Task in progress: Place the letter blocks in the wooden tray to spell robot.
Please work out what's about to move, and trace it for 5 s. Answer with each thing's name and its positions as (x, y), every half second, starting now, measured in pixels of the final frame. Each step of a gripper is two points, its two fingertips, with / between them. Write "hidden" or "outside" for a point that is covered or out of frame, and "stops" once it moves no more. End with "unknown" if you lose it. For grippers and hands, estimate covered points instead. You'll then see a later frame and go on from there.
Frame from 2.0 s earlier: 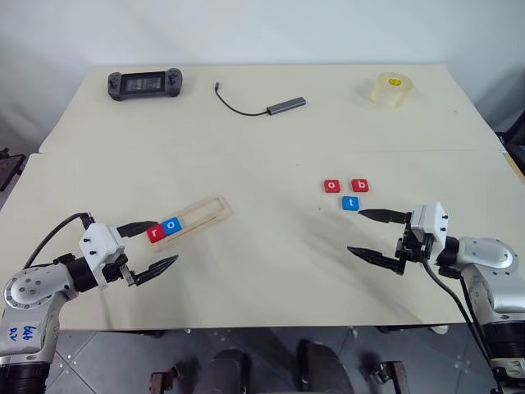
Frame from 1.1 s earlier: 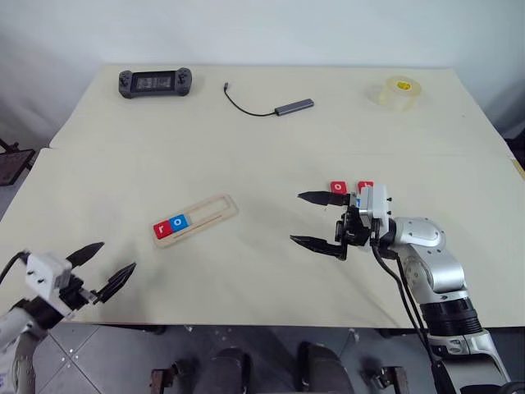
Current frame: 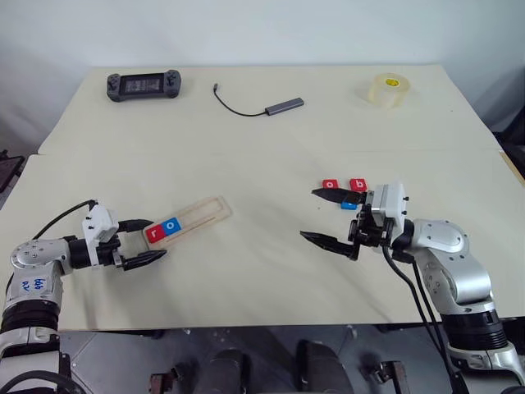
wooden tray: (187, 223) (187, 222) (243, 231) (273, 239) stops
red letter r block: (155, 233) (156, 232) (210, 233) (240, 236) stops
blue letter o block: (171, 226) (172, 224) (227, 231) (256, 236) stops
red letter b block: (358, 185) (356, 184) (364, 186) (363, 186) (362, 185) (362, 185) (361, 185) (358, 184) (360, 189) (367, 217) (372, 240)
left gripper: (153, 222)/(167, 251) (153, 222)/(167, 248) (212, 221)/(216, 252) (241, 221)/(241, 255) (228, 220)/(233, 254) (209, 218)/(222, 252) (200, 215)/(217, 249) (203, 213)/(220, 248) (208, 214)/(224, 250) (221, 215)/(234, 251) (232, 215)/(242, 253)
right gripper: (312, 191)/(299, 231) (312, 190)/(299, 230) (349, 205)/(333, 242) (383, 222)/(361, 256) (394, 210)/(366, 236) (387, 185)/(355, 202) (374, 175)/(346, 193) (367, 175)/(344, 191) (364, 185)/(349, 190) (372, 213)/(358, 217) (382, 236)/(355, 238)

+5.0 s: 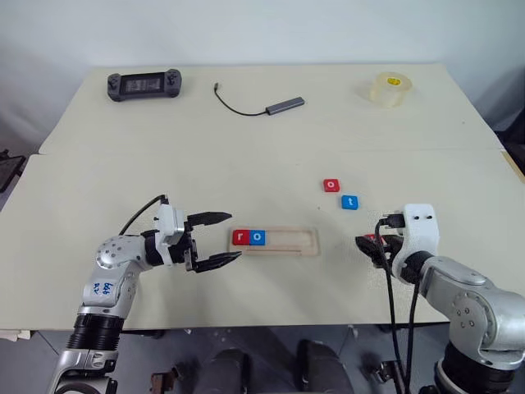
red letter b block: (372, 240) (369, 238) (367, 236) (348, 225) (315, 230) (281, 235) (278, 238) (281, 238) (273, 237) stops
left gripper: (232, 215)/(242, 253) (232, 216)/(242, 255) (232, 218)/(241, 258) (230, 218)/(239, 259) (225, 223)/(236, 262) (221, 227)/(233, 265) (220, 225)/(233, 262) (220, 222)/(232, 257) (221, 217)/(232, 251) (217, 220)/(231, 254) (215, 217)/(230, 252)
right gripper: (382, 236)/(355, 238) (376, 232)/(358, 240) (369, 228)/(362, 242) (347, 217)/(347, 234) (313, 221)/(313, 238) (279, 225)/(278, 243) (325, 220)/(312, 244) (413, 216)/(381, 238) (395, 192)/(363, 209) (345, 176)/(322, 185) (339, 176)/(320, 186)

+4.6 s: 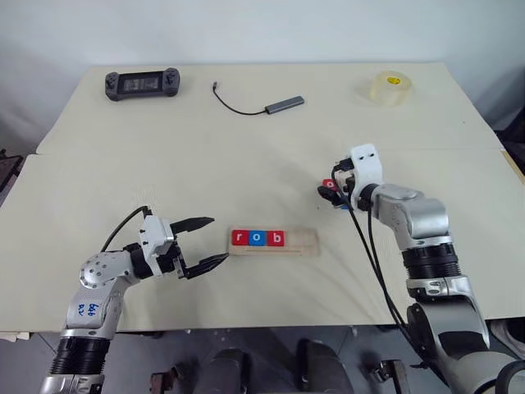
red letter o block: (331, 185) (331, 182) (329, 183) (328, 185) (327, 186) (326, 187) (338, 208) (350, 229) (355, 242) (352, 240) (349, 239)
left gripper: (215, 219)/(229, 254) (215, 216)/(230, 251) (217, 215)/(231, 250) (217, 214)/(232, 249) (218, 214)/(232, 249) (217, 216)/(231, 251) (222, 216)/(235, 252) (228, 217)/(238, 254) (228, 218)/(237, 256) (226, 222)/(235, 262) (223, 227)/(233, 267)
right gripper: (340, 176)/(317, 189) (339, 176)/(321, 186) (335, 179)/(322, 185) (334, 181)/(319, 188) (334, 182)/(316, 190) (332, 183)/(315, 192) (345, 203)/(323, 211) (357, 222)/(330, 231) (373, 224)/(348, 239) (360, 227)/(347, 243) (346, 230)/(347, 248)

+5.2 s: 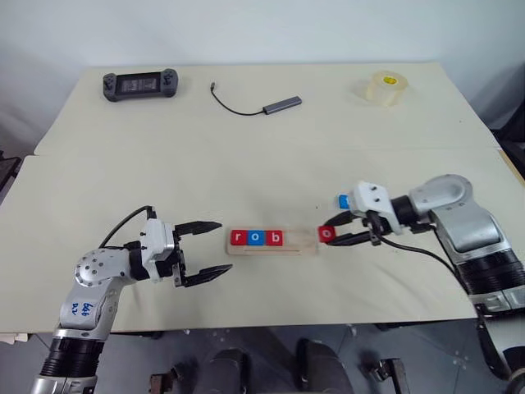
red letter o block: (326, 234) (299, 236) (294, 240) (294, 240) (291, 239) (292, 239) (291, 238) stops
blue letter t block: (347, 202) (349, 202) (350, 202) (350, 202) (350, 202) (354, 204) (353, 203) (351, 203) (348, 203) (353, 218) (360, 237)
left gripper: (222, 225)/(233, 265) (221, 223)/(233, 263) (221, 224)/(233, 264) (221, 225)/(233, 264) (221, 224)/(233, 263) (219, 222)/(231, 261) (220, 216)/(233, 254) (223, 215)/(236, 252) (225, 216)/(238, 254) (230, 215)/(241, 254) (235, 214)/(245, 253)
right gripper: (325, 224)/(326, 243) (296, 227)/(296, 245) (292, 218)/(294, 254) (300, 237)/(300, 250) (300, 240)/(299, 243) (329, 229)/(324, 242) (398, 231)/(374, 254) (377, 203)/(348, 217) (357, 197)/(339, 207) (365, 210)/(349, 222) (378, 224)/(362, 242)

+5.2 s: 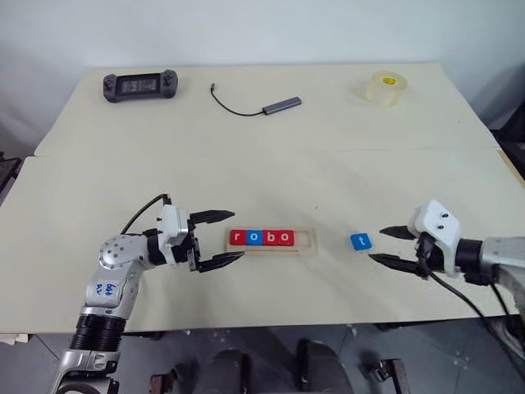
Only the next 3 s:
blue letter t block: (361, 241) (342, 238) (323, 236) (311, 235) (307, 238) stops
right gripper: (379, 231)/(368, 254) (352, 229)/(345, 250) (325, 226)/(321, 246) (309, 223)/(307, 244) (314, 225)/(312, 243) (321, 235)/(320, 240) (326, 233)/(325, 240)

